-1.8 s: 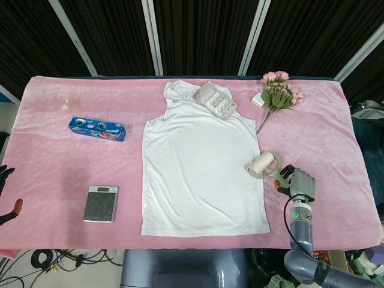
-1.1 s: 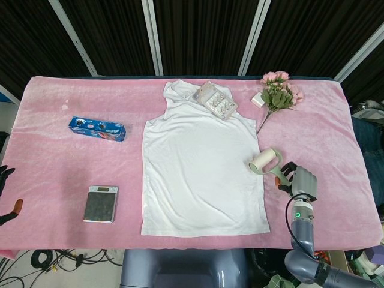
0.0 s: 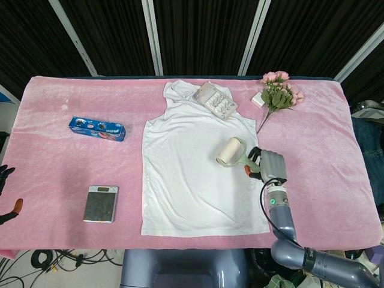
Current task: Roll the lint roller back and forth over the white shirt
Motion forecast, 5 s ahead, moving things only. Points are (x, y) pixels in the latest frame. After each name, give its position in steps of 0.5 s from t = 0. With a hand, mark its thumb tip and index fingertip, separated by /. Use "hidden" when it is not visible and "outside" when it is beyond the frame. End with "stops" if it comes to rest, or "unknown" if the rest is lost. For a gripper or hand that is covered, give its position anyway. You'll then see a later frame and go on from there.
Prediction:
green lint roller: (238, 156) (227, 161) (217, 160) (204, 156) (193, 154) (195, 155) (205, 158) (218, 162) (236, 170) (235, 169) (224, 166)
right robot hand: (247, 166)/(249, 160) (236, 169)/(238, 162) (226, 168)/(227, 161) (214, 164)/(215, 157) (202, 161)/(202, 154) (204, 163)/(205, 156) (215, 167)/(217, 160) (228, 172)/(230, 164) (247, 179)/(249, 172) (246, 177)/(247, 170) (234, 174)/(235, 167)

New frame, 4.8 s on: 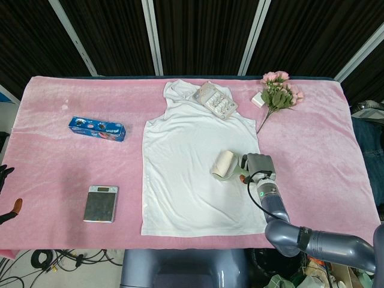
green lint roller: (231, 167) (214, 164) (197, 161) (181, 160) (188, 161) (203, 163) (221, 164) (241, 170) (260, 175) (270, 164) (292, 158)
right robot hand: (241, 175)/(242, 168) (223, 173)/(224, 166) (206, 169)/(208, 161) (191, 167)/(192, 160) (198, 167)/(199, 160) (213, 171)/(214, 164) (232, 173)/(233, 166) (252, 179)/(253, 172) (271, 183)/(272, 175) (280, 173)/(282, 166) (299, 167)/(302, 161)

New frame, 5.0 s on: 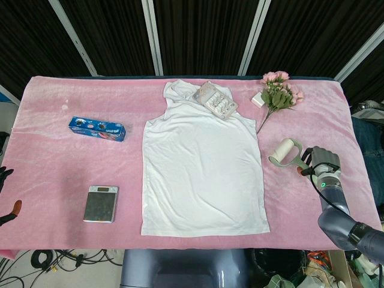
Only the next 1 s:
right robot hand: (299, 167)/(302, 161) (301, 171)/(303, 158) (302, 172)/(311, 146)

